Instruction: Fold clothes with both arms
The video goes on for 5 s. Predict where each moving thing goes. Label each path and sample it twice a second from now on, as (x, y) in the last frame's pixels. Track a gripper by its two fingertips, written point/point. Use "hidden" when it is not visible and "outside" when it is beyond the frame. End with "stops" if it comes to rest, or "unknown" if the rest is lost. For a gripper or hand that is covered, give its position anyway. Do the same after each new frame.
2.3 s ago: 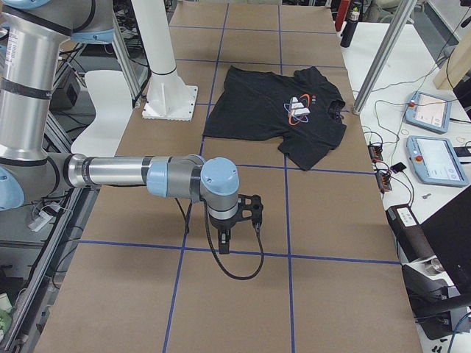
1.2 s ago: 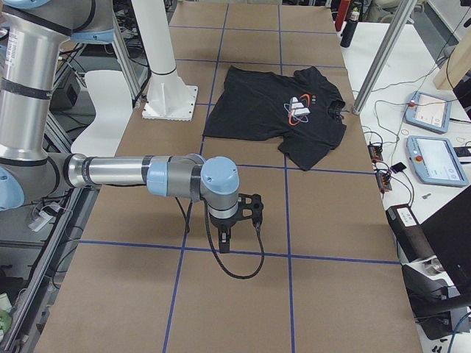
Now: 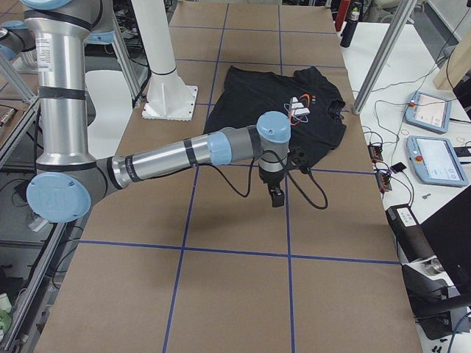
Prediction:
robot's left gripper: outside outside outside/(290, 0) outside/(289, 2) stops
robot's right gripper: (267, 183)/(275, 205) (296, 158)/(306, 177) (308, 148)/(315, 165) (311, 153)/(316, 168) (308, 158)/(313, 173) (306, 163)/(310, 174) (305, 163)/(309, 173) (306, 165)/(308, 171) (306, 166)/(307, 169) (309, 159)/(309, 159) (314, 133)/(314, 134)

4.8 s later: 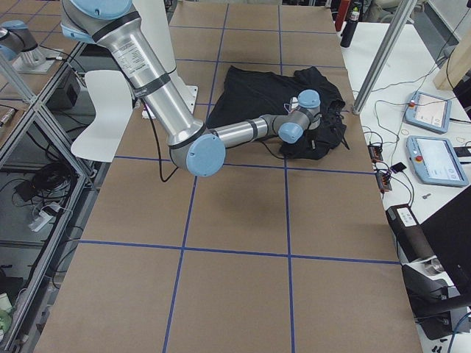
robot's left gripper: outside/(289, 4) outside/(289, 4) outside/(289, 4) outside/(289, 4) (298, 1)/(293, 7) (303, 18)/(300, 24) (308, 36)/(307, 42) (310, 51)/(312, 58) (313, 59)/(315, 65) (314, 64)/(315, 68) (313, 67)/(314, 71)
robot's right gripper: (312, 147)/(312, 147) (313, 122)/(313, 122) (308, 116)/(308, 117) (302, 117)/(302, 118) (301, 110)/(303, 120) (301, 115)/(306, 128) (297, 136)/(304, 151) (298, 153)/(305, 169) (299, 170)/(307, 189) stops

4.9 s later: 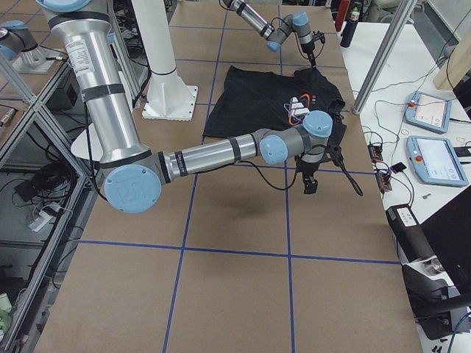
robot's left gripper: (313, 66)/(314, 70) (313, 69)/(313, 70) (314, 69)/(314, 69) (315, 68)/(316, 68) (314, 75)/(314, 75) (313, 86)/(313, 86) (311, 90)/(311, 90) (310, 87)/(312, 91) (294, 67)/(295, 74) (272, 50)/(270, 55) (259, 46)/(256, 50)
robot's right gripper: (299, 172)/(306, 192) (299, 171)/(307, 191) (299, 171)/(307, 191) (300, 170)/(307, 190) (300, 169)/(308, 189) (300, 170)/(308, 189) (300, 170)/(307, 189) (299, 167)/(306, 186) (292, 141)/(295, 160) (259, 122)/(258, 139) (230, 114)/(227, 129)

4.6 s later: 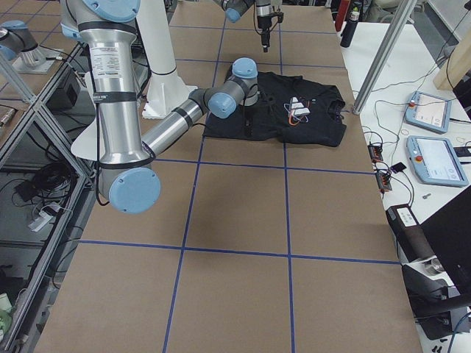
robot's left gripper: (268, 48)/(265, 53) (255, 46)/(252, 50) (244, 55)/(240, 59) (237, 63)/(233, 67) (236, 66)/(232, 69) (233, 69)/(231, 71) (231, 70)/(229, 72) (229, 69)/(227, 71) stops
robot's right gripper: (251, 119)/(249, 136) (224, 114)/(221, 129) (211, 114)/(207, 128) (210, 113)/(207, 127) (210, 113)/(207, 127) (210, 113)/(207, 127) (211, 113)/(207, 127) (210, 113)/(207, 127) (210, 113)/(207, 127) (211, 116)/(207, 130) (210, 124)/(207, 137)

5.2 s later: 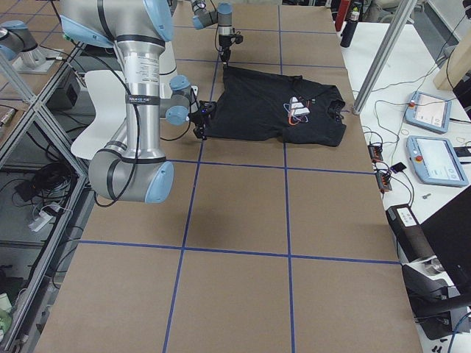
black printed T-shirt: (275, 109) (275, 109) (275, 109) (275, 109) (275, 109) (275, 109) (273, 108) (268, 106) (263, 104) (262, 102) (269, 102)
robot's left gripper: (226, 68)/(225, 68) (226, 68)/(225, 68) (226, 68)/(225, 68) (226, 68)/(225, 68) (225, 68)/(225, 68) (225, 68)/(225, 68) (220, 63)/(220, 63) (206, 46)/(206, 46) (205, 42)/(205, 42) (234, 51)/(234, 51) (258, 45)/(258, 45)
robot's right gripper: (209, 127)/(205, 139) (207, 131)/(206, 137) (206, 132)/(205, 136) (205, 132)/(204, 137) (205, 133)/(204, 137) (205, 134)/(205, 134) (208, 124)/(208, 124) (194, 106)/(194, 106) (188, 95)/(188, 95) (221, 104)/(221, 104) (245, 98)/(245, 98)

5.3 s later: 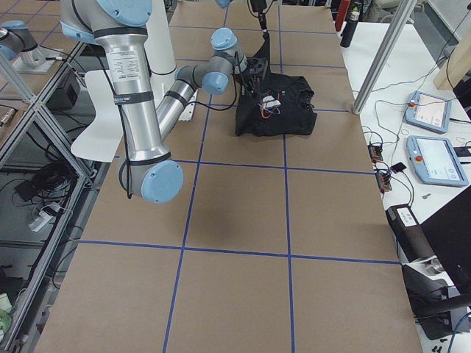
robot's left gripper: (267, 37)/(267, 37) (275, 37)/(275, 37) (286, 47)/(286, 47) (293, 56)/(293, 56) (292, 67)/(292, 67) (292, 69)/(292, 69) (295, 64)/(294, 69) (286, 47)/(283, 52) (273, 42)/(269, 46) (260, 54)/(255, 58) (258, 64)/(254, 68)
robot's right gripper: (254, 93)/(254, 93) (271, 97)/(271, 97) (286, 105)/(286, 105) (297, 115)/(297, 115) (300, 128)/(300, 128) (300, 132)/(300, 132) (301, 127)/(300, 132) (299, 116)/(299, 131) (285, 123)/(287, 138) (281, 124)/(283, 140) (281, 124)/(283, 140)

